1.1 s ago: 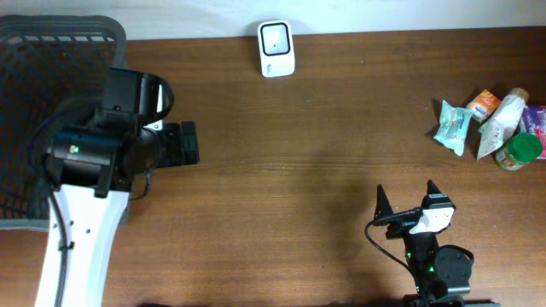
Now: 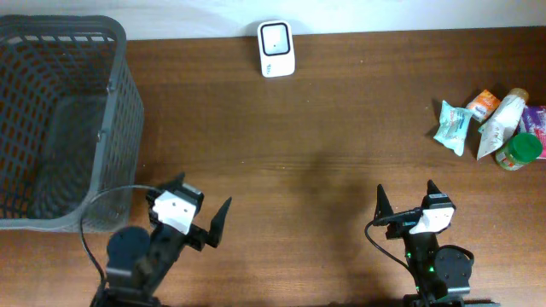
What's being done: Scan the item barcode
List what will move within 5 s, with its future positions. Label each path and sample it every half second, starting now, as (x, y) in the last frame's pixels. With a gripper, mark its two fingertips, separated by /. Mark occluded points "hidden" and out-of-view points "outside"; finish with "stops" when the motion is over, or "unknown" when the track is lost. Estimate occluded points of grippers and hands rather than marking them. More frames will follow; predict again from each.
robot's left gripper: (182, 176)/(227, 197) (185, 185)/(230, 210) (175, 190)/(218, 207) (138, 195)/(184, 195) (123, 200)/(169, 193) (128, 199)/(174, 193) stops

